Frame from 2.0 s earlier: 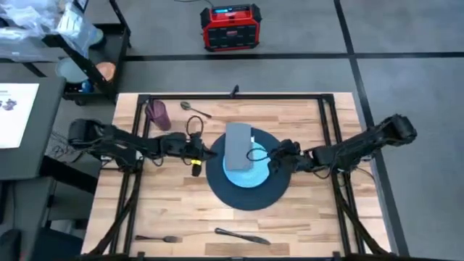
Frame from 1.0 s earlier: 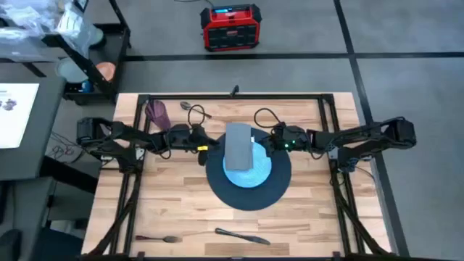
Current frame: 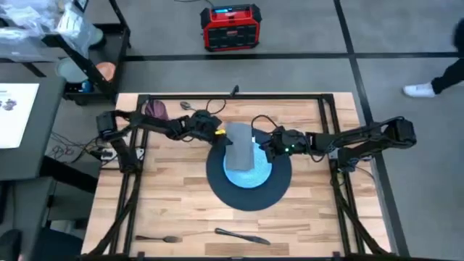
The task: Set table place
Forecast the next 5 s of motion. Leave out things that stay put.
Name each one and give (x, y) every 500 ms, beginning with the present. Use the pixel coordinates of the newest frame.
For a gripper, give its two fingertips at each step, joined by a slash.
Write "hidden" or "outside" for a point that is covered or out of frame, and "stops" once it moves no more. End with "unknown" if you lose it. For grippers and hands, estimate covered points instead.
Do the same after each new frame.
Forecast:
gray folded napkin: (239, 146) (240, 146) (242, 146) (241, 147) (238, 149) (236, 151) (230, 156) (221, 163) (212, 169) stops
left gripper: (229, 145)/(233, 142) (230, 145)/(233, 142) (230, 144)/(233, 142) (230, 145)/(232, 143) (229, 146)/(231, 144) (227, 147)/(230, 145) (222, 152)/(224, 150) (215, 159)/(216, 157) (207, 166)/(208, 164) (204, 169)/(206, 166) (205, 170)/(206, 166)

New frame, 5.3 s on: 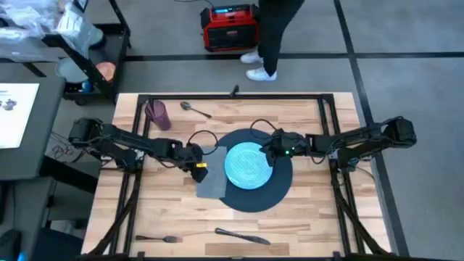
left gripper: (205, 170)/(207, 165) (207, 166)/(210, 158) (209, 162)/(212, 152) (200, 156)/(196, 149) (192, 159)/(190, 152) (189, 169)/(189, 161) (189, 171)/(189, 163) (187, 180)/(188, 173) (182, 193)/(185, 187) (175, 208)/(177, 200) (163, 226)/(166, 218)
right gripper: (260, 149)/(260, 151) (259, 149)/(260, 151) (259, 149)/(260, 151) (261, 154)/(258, 159) (262, 167)/(259, 173) (262, 168)/(260, 173) (262, 168)/(260, 173) (262, 168)/(260, 173) (262, 170)/(260, 175) (265, 177)/(263, 183) (270, 189)/(268, 195)

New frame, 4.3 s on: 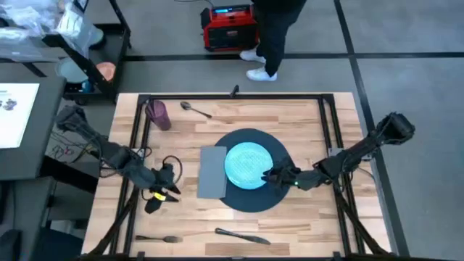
dark metal fork: (159, 239) (159, 239) (159, 239) (159, 239) (159, 239) (159, 239) (159, 237) (173, 231) (200, 201) (215, 178) (214, 171)
left gripper: (179, 201)/(181, 194) (168, 219)/(170, 211) (157, 236)/(159, 228) (154, 241)/(156, 233) (154, 241)/(155, 235) (154, 239)/(155, 237) (155, 239)/(154, 237) (171, 234)/(169, 232) (200, 203)/(198, 202) (216, 178)/(213, 178) (216, 172)/(213, 172)
right gripper: (263, 173)/(261, 178) (268, 184)/(266, 190) (272, 196)/(272, 202) (276, 202)/(275, 208) (276, 201)/(275, 207) (276, 201)/(275, 207) (276, 201)/(275, 207) (276, 201)/(275, 207) (276, 201)/(275, 207) (277, 203)/(277, 209) (278, 203)/(278, 210)

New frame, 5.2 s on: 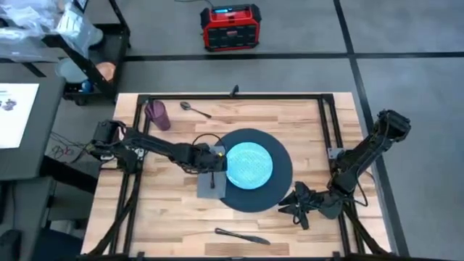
left gripper: (215, 170)/(212, 170) (215, 170)/(211, 170) (216, 172)/(211, 170) (216, 175)/(210, 170) (212, 173)/(208, 167) (207, 169)/(205, 163) (202, 166)/(202, 159) (200, 159)/(198, 153) (198, 153)/(196, 148) (197, 148)/(195, 143) (196, 148)/(194, 143)
right gripper: (278, 204)/(278, 210) (278, 204)/(278, 211) (278, 202)/(278, 209) (278, 197)/(277, 203) (265, 181)/(264, 187) (249, 162)/(248, 168) (233, 144)/(231, 149) (221, 134)/(222, 140) (212, 126)/(215, 131) (206, 117)/(209, 123) (206, 116)/(209, 122)

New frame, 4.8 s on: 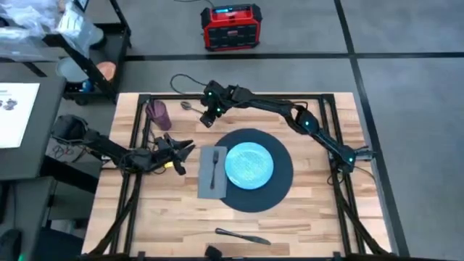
left gripper: (196, 146)/(194, 141) (196, 151)/(194, 146) (196, 157)/(195, 152) (196, 160)/(195, 155) (197, 161)/(195, 156) (197, 164)/(196, 158) (198, 168)/(197, 162) (198, 172)/(197, 167) stops
right gripper: (202, 112)/(206, 118) (211, 121)/(213, 127) (220, 130)/(221, 136) (236, 152)/(235, 157) (254, 191)/(255, 196) (246, 215)/(249, 220) (238, 226)/(240, 232) (239, 233)/(238, 241) (239, 235)/(238, 239) stops

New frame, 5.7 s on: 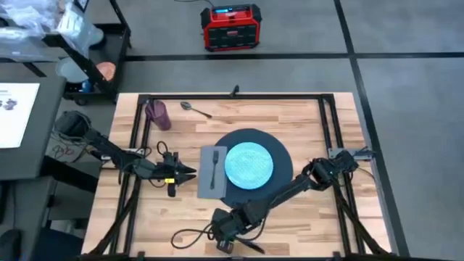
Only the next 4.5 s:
dark table knife: (240, 240) (240, 240) (240, 240) (239, 241) (241, 239) (260, 226) stops
right gripper: (231, 233)/(229, 236) (233, 234)/(231, 237) (235, 236)/(233, 239) (235, 236)/(233, 239) (236, 233)/(233, 236) (253, 220)/(251, 223) (262, 224)/(259, 228) (271, 228)/(267, 233) stops

